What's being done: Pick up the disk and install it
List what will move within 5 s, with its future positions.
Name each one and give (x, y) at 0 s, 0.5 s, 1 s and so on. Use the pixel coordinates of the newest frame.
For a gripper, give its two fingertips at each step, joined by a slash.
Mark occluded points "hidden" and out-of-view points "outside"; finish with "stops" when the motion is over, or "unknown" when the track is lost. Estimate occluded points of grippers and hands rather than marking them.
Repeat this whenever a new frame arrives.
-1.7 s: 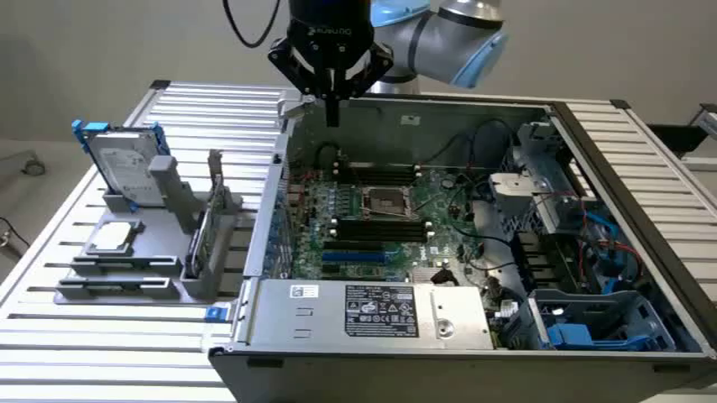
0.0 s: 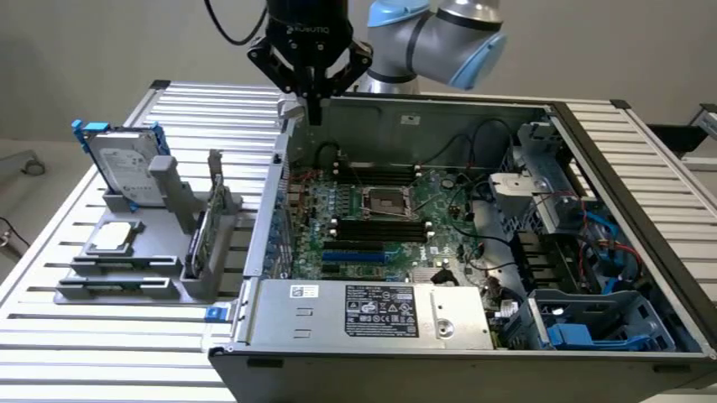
gripper: (315, 127)/(315, 127) (296, 126)/(296, 126) (278, 123)/(278, 123) (260, 120)/(260, 120) (243, 116)/(242, 116) (226, 112)/(225, 112) (209, 108)/(208, 108) (192, 105)/(191, 105) (175, 101)/(175, 101) (159, 98)/(159, 98) (143, 96)/(143, 96)

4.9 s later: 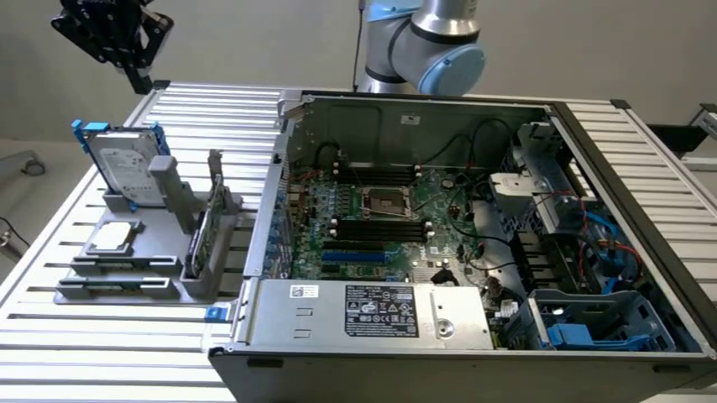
gripper: (146, 96)/(146, 96) (130, 95)/(130, 95) (116, 94)/(116, 94) (107, 94)/(106, 94) (99, 94)/(98, 94) stops

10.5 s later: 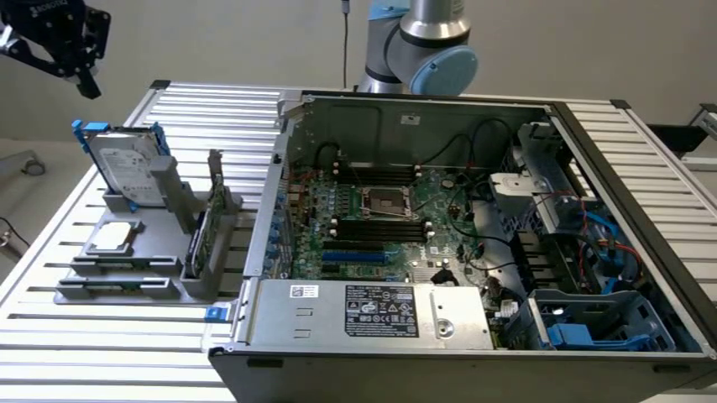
gripper: (96, 101)/(95, 101) (95, 101)/(95, 102) (95, 102)/(95, 102) (95, 102)/(95, 102) (95, 103)/(95, 103) (95, 103)/(95, 103) (94, 103)/(94, 104) (97, 100)/(91, 108) (99, 102)/(91, 116) (101, 110)/(92, 124) (101, 117)/(93, 132)

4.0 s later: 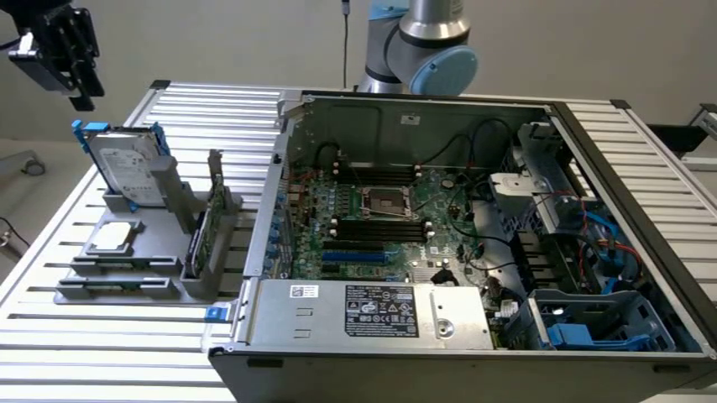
gripper: (99, 102)/(91, 116) (101, 110)/(92, 124) (101, 117)/(93, 132) (102, 124)/(94, 139) (105, 130)/(97, 144) (108, 133)/(100, 147) (106, 128)/(98, 142) (103, 122)/(95, 136) stops

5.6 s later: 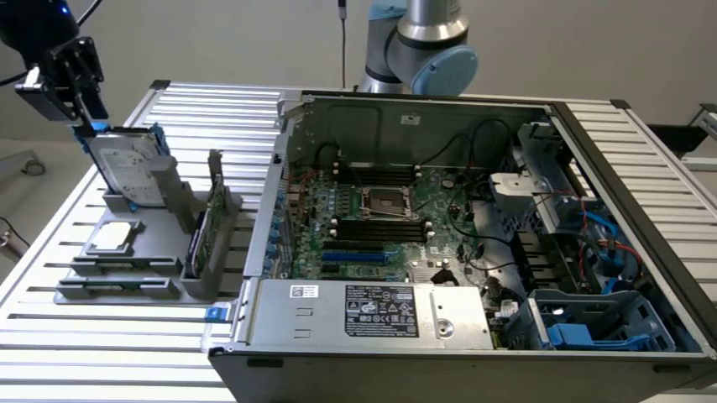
gripper: (103, 123)/(93, 141) (106, 128)/(96, 146) (109, 133)/(99, 151) (111, 138)/(102, 156) (114, 141)/(104, 159) (115, 141)/(105, 159) (115, 142)/(106, 160) (115, 145)/(107, 159) (115, 146)/(108, 159) stops

